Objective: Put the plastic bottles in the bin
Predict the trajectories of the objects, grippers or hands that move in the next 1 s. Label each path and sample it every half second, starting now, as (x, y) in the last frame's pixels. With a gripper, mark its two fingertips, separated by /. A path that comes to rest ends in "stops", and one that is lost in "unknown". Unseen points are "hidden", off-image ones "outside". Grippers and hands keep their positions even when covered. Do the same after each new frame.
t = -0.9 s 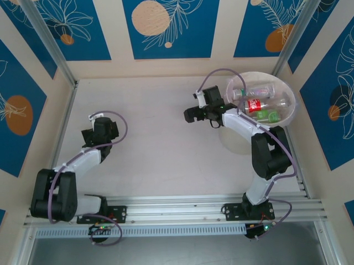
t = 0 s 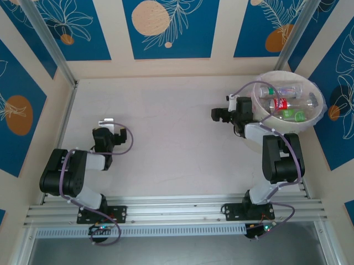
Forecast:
clear bottle with red label: (291, 103) (294, 104) (298, 104)
bottle with green label: (291, 115) (294, 116) (299, 117)
robot's right gripper: (218, 111)/(236, 110) (220, 112)/(239, 112) (225, 127)/(243, 127)

